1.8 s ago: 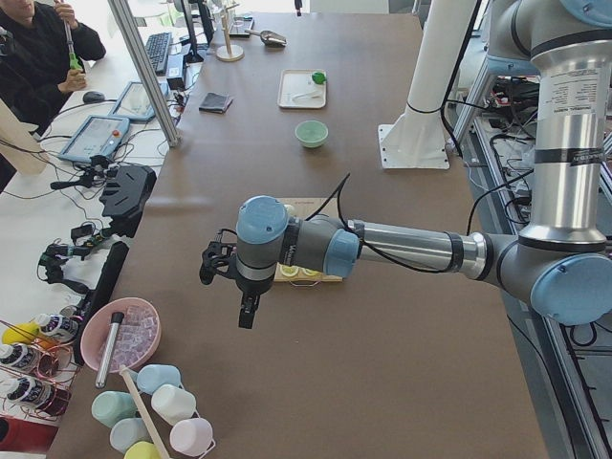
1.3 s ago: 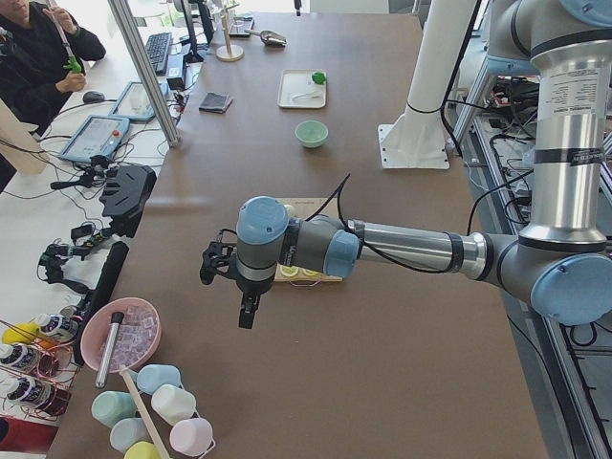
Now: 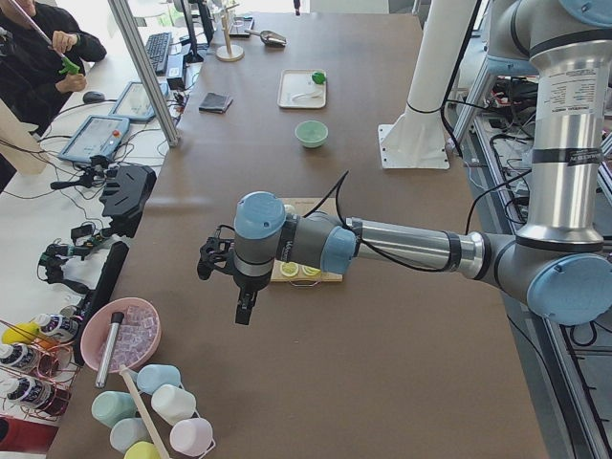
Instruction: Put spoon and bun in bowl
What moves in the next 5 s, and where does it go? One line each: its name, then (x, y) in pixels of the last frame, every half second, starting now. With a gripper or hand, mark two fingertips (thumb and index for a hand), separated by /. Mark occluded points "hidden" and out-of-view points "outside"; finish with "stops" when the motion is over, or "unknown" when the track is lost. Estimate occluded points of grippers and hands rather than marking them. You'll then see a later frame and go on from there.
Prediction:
white spoon: (307, 96) (307, 96) (307, 96) (307, 96) (307, 96) (307, 96) (307, 96) (307, 96) (307, 96) (298, 89) (294, 92)
hand on the right: (55, 41)/(54, 48) (45, 39)/(43, 46) (36, 37)/(33, 45) (35, 39)/(32, 47) (43, 45)/(42, 54) (51, 51)/(51, 60) (52, 51)/(52, 60) (52, 51)/(52, 60) (52, 51)/(52, 60) (49, 52)/(50, 60) (43, 48)/(42, 56)
robot's left gripper: (244, 319)/(253, 285) (244, 316)/(253, 283) (232, 285)/(247, 255) (230, 233)/(248, 210) (241, 200)/(257, 180) (253, 192)/(268, 173) (254, 192)/(269, 173) (254, 192)/(269, 174) (254, 193)/(269, 175) (253, 194)/(269, 176) (258, 206)/(273, 188)
robot's right gripper: (299, 18)/(300, 10) (298, 17)/(299, 9) (292, 14)/(292, 6) (290, 30)/(286, 23) (291, 50)/(286, 43) (296, 76)/(290, 68) (305, 94)/(300, 86) (306, 99)/(303, 93) (306, 100)/(305, 98) (296, 94)/(296, 92) (285, 93)/(285, 92)

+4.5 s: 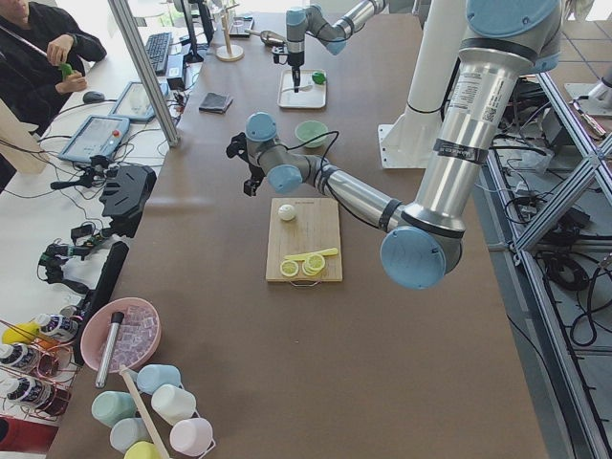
white spoon: (298, 89) (294, 92) (292, 96) (297, 102) (303, 109) (307, 119) (308, 128) (306, 128) stops
white bun: (287, 212) (287, 212) (287, 212) hidden hidden hidden (275, 172) hidden hidden hidden hidden
hand on the right: (49, 52)/(50, 60) (43, 48)/(42, 56) (41, 46)/(38, 54) (45, 48)/(43, 57) (49, 50)/(48, 59) (47, 49)/(46, 58) (42, 47)/(41, 56) (43, 48)/(42, 56) (44, 48)/(43, 57) (43, 48)/(42, 57) (39, 46)/(37, 54)
robot's left gripper: (253, 194)/(269, 175) (257, 206)/(273, 188) (270, 217)/(286, 200) (278, 219)/(293, 203) (283, 211)/(290, 204) (275, 182)/(278, 178) (273, 169)/(275, 167) (276, 152)/(278, 149) (300, 131)/(301, 128) (313, 121)/(314, 119) (308, 127)/(313, 114)
robot's right gripper: (296, 94)/(296, 92) (285, 93)/(285, 91) (288, 100)/(289, 99) (291, 105)/(292, 104) (295, 110)/(296, 109) (303, 123)/(304, 121) (305, 128)/(306, 125) (293, 111)/(297, 105) (288, 81)/(290, 75) (288, 71)/(288, 65) (287, 70)/(288, 64)

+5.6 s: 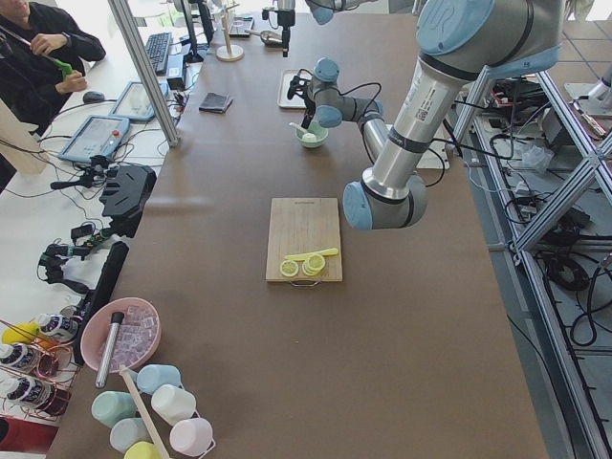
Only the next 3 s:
hand on the right: (33, 43)/(32, 52) (30, 39)/(26, 47) (26, 35)/(20, 43) stops
robot's left gripper: (303, 127)/(311, 109) (276, 155)/(286, 139) (248, 211)/(256, 190) (243, 267)/(252, 242) (247, 305)/(256, 274) (260, 321)/(267, 289) (261, 321)/(268, 289)
robot's right gripper: (285, 59)/(286, 53) (293, 38)/(292, 31) (297, 24)/(295, 17) (297, 23)/(295, 15) (303, 20)/(303, 13) (303, 15)/(304, 8) (303, 10)/(304, 2)

